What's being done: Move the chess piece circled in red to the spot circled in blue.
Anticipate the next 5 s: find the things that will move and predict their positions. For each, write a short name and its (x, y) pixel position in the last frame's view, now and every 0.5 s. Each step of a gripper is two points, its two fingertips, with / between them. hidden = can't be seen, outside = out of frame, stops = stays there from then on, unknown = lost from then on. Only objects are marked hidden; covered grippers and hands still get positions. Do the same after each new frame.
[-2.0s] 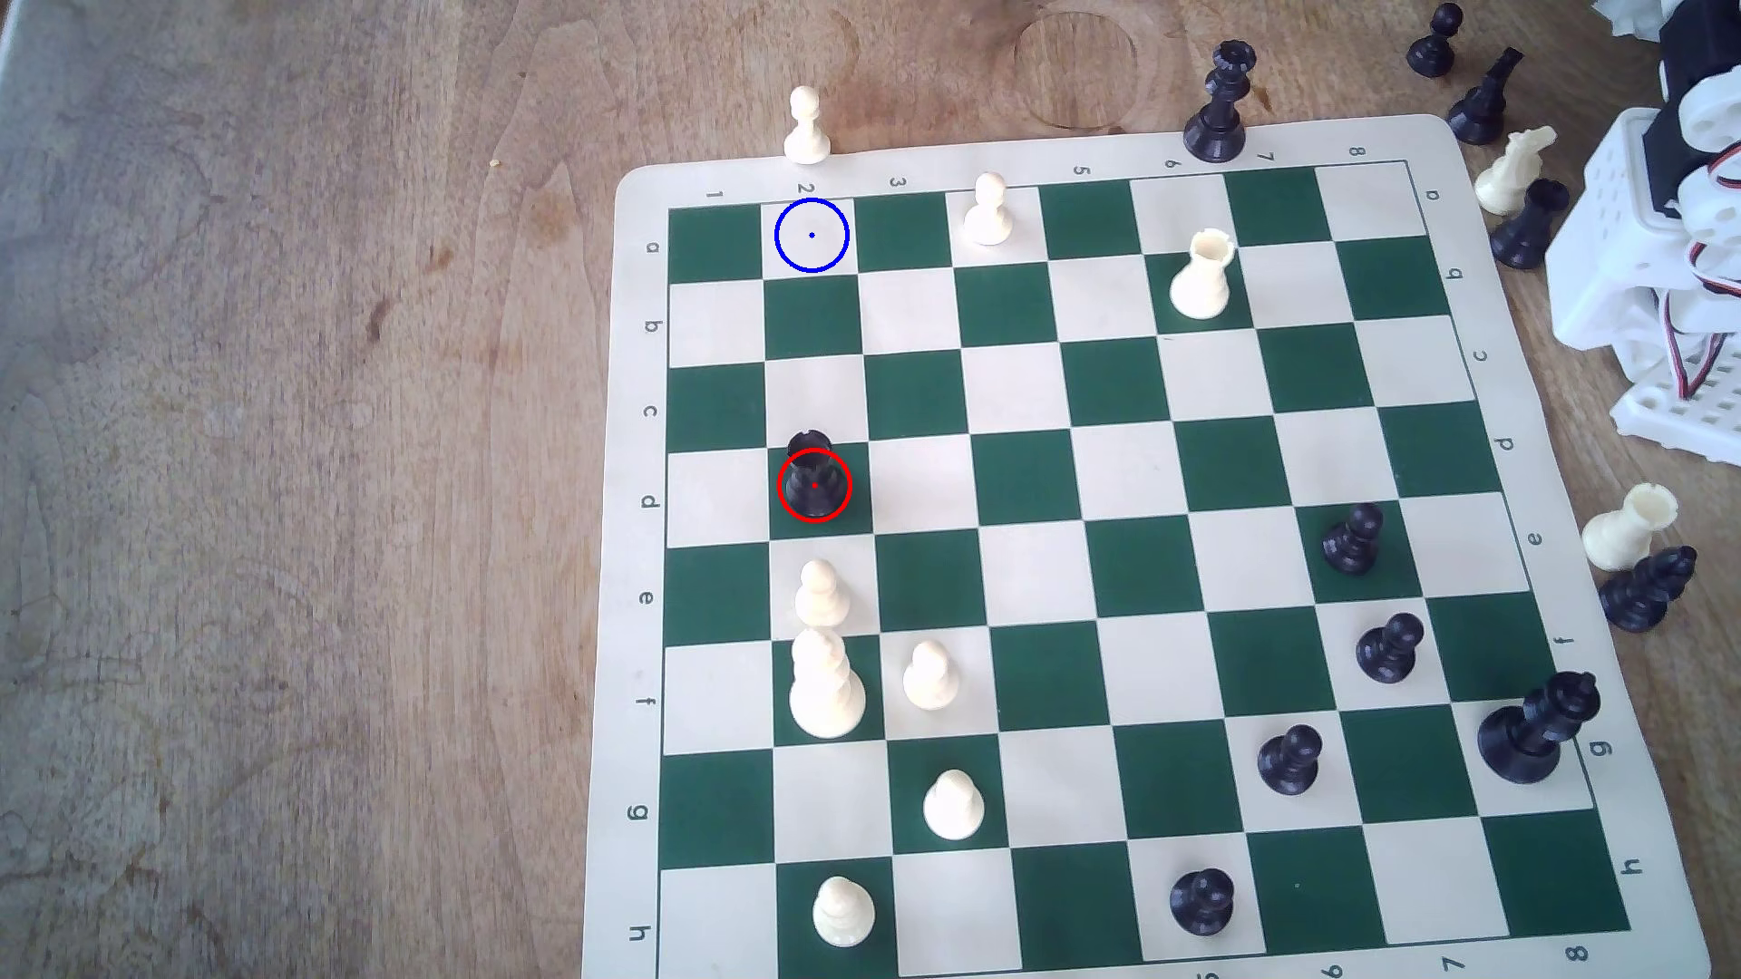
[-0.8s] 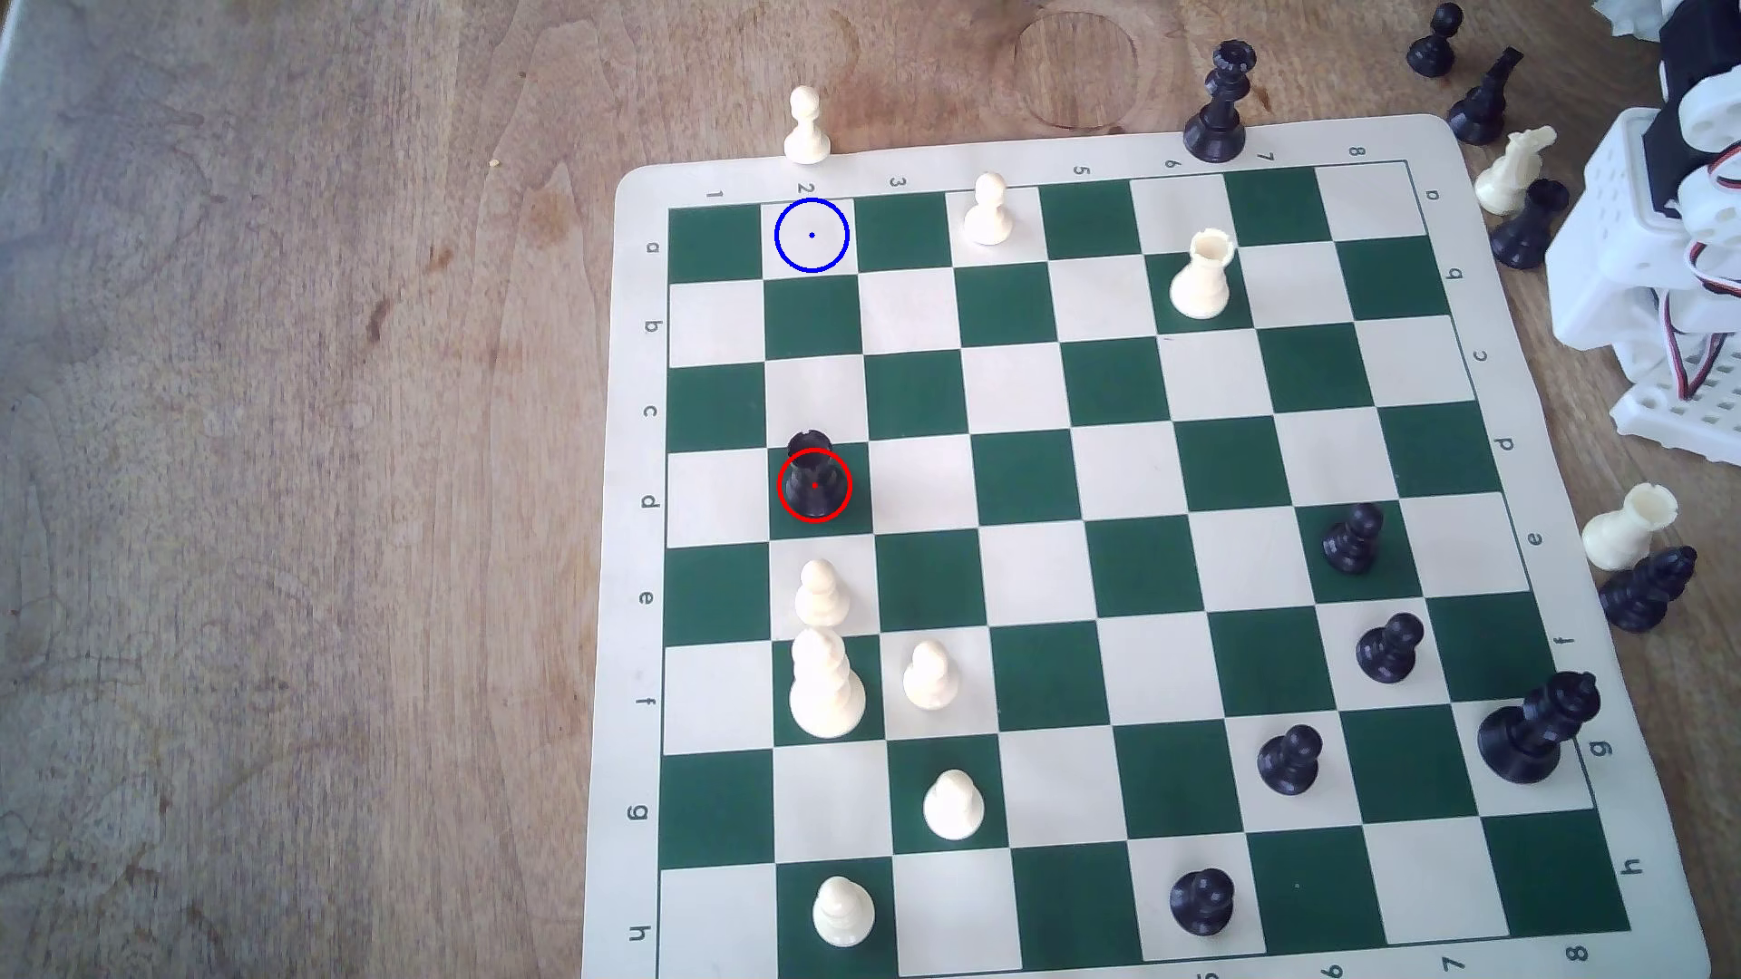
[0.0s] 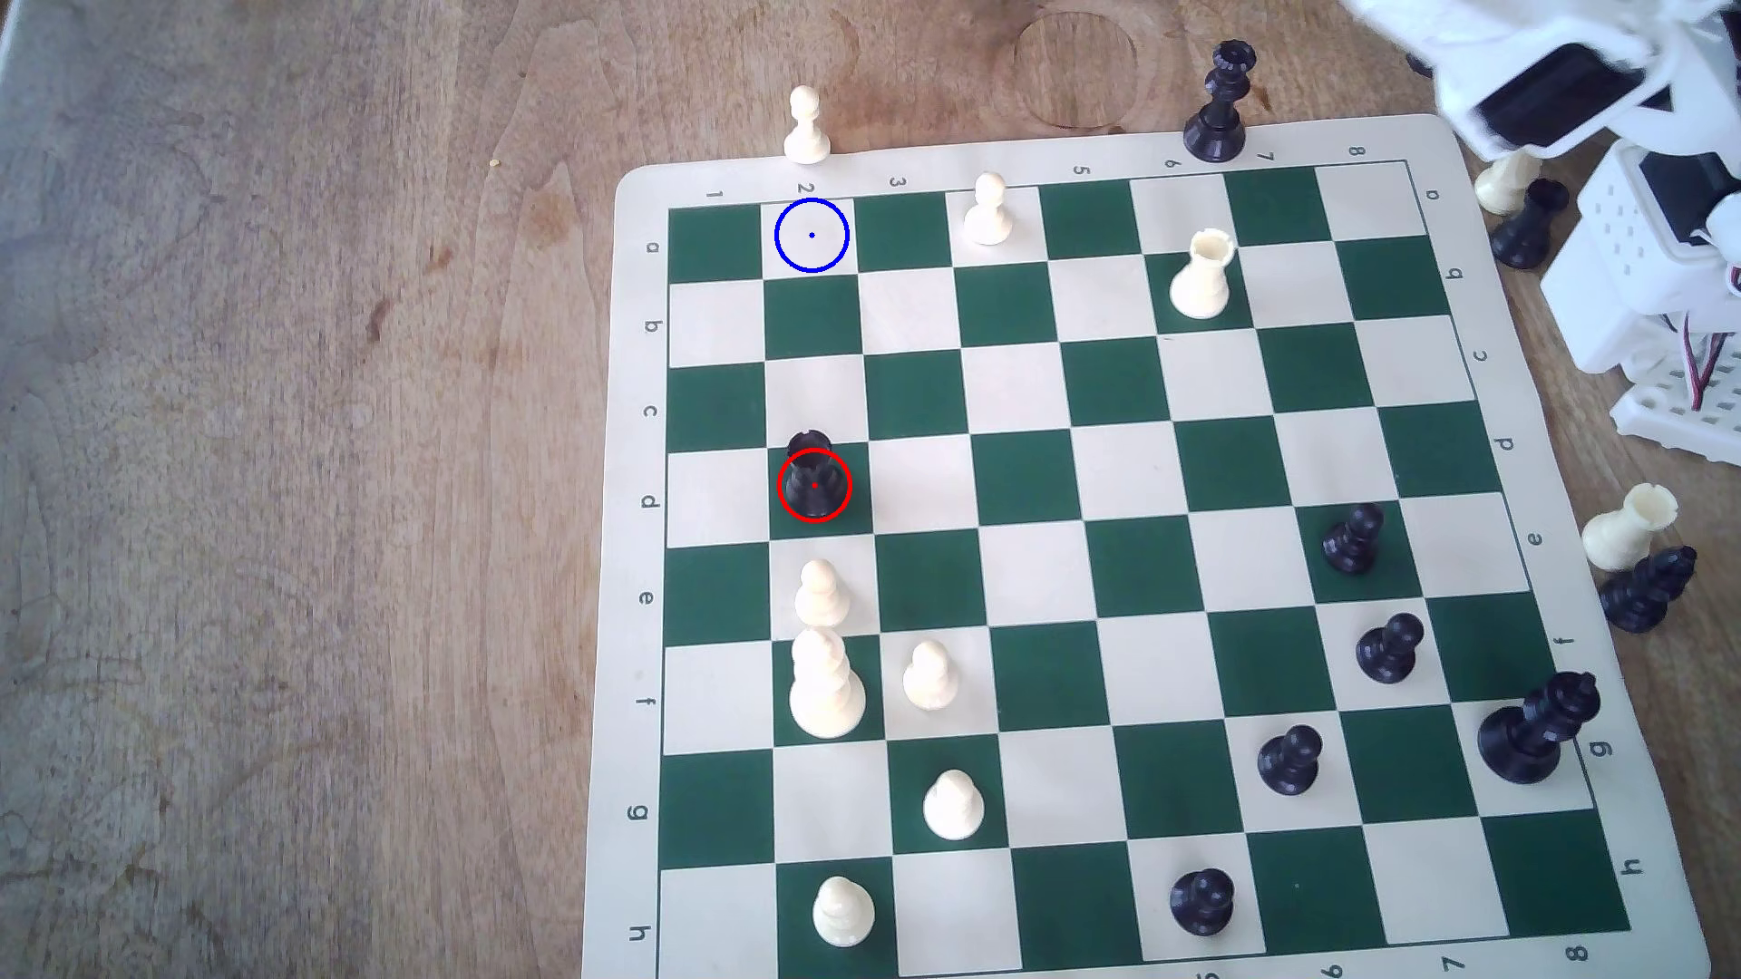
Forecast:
gripper: (1243, 5)/(1243, 4) (1116, 256)/(1112, 244) (905, 344)/(901, 330) (781, 357)/(776, 306) (769, 402)/(766, 346) (800, 432)/(797, 377) (799, 455)/(794, 402) (792, 459)/(789, 406) (795, 469)/(792, 417) (793, 468)/(792, 426) (796, 466)/(795, 449)

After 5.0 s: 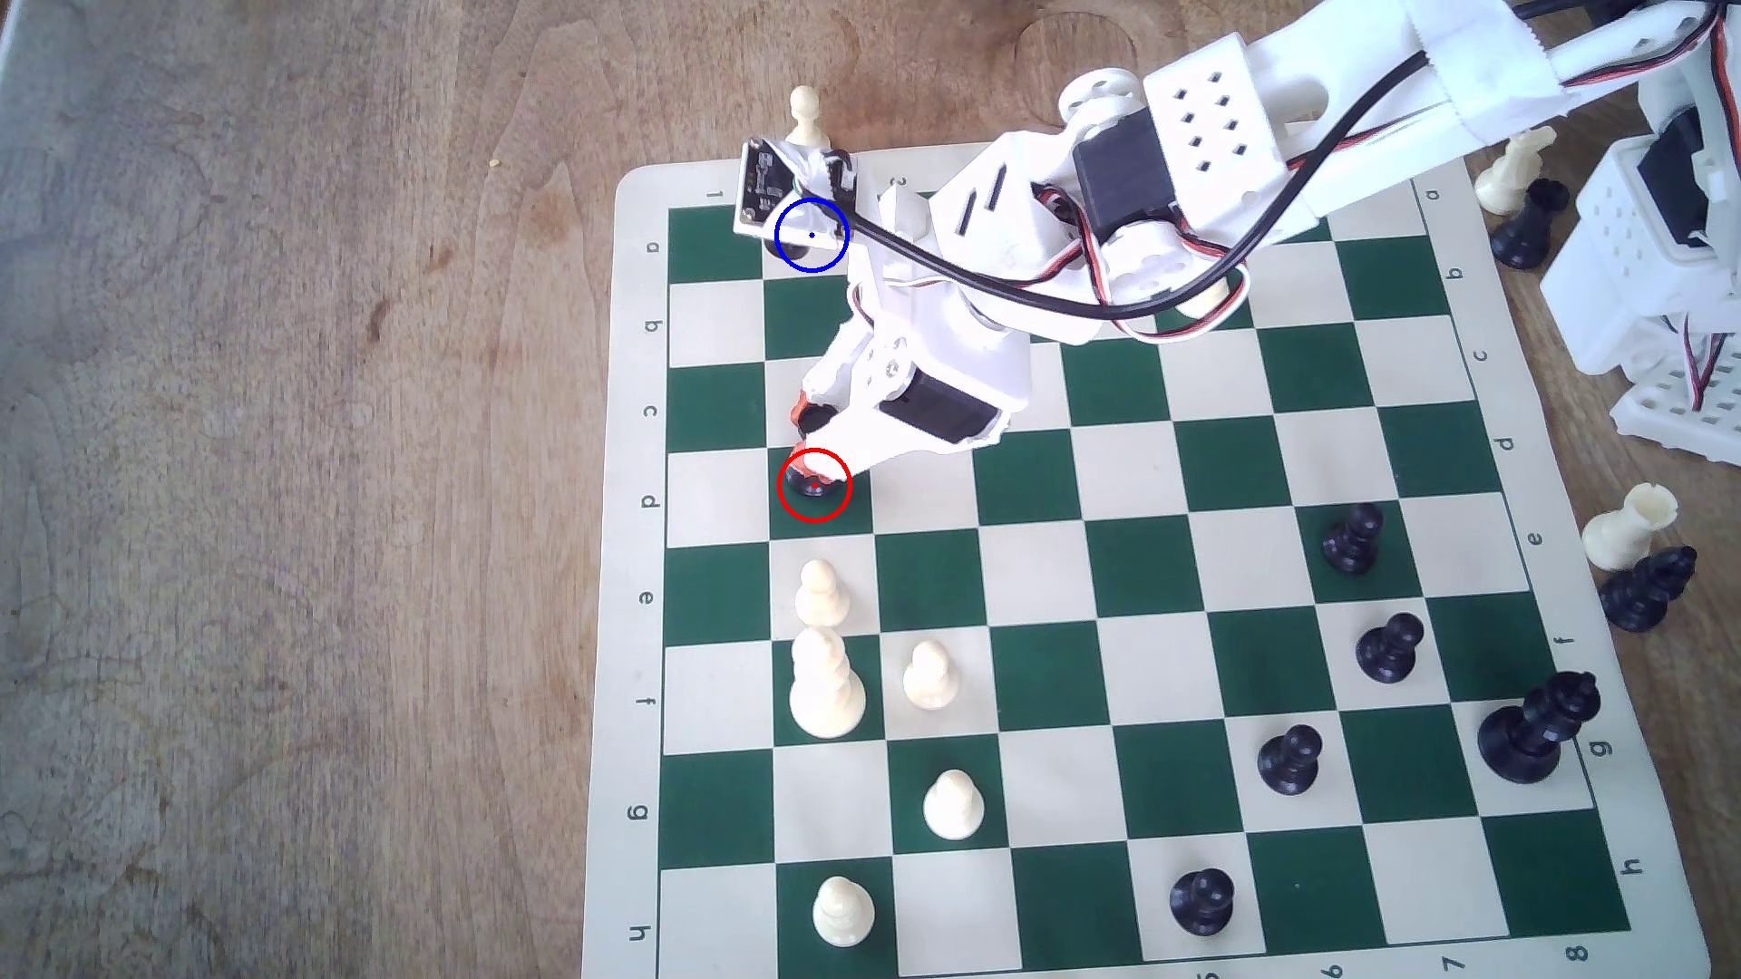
black rook chess piece: (816, 457) (822, 460) (792, 348) (809, 227) (822, 169) (828, 205) (821, 221) stops
gripper: (796, 466)/(795, 449) (800, 474)/(800, 458) (774, 354)/(774, 338) (791, 169)/(793, 154) (804, 188)/(807, 174) (811, 214)/(814, 200) (791, 209)/(794, 195) (793, 235)/(796, 221) (788, 227)/(793, 207) (772, 215)/(788, 156) (891, 98)/(903, 42)

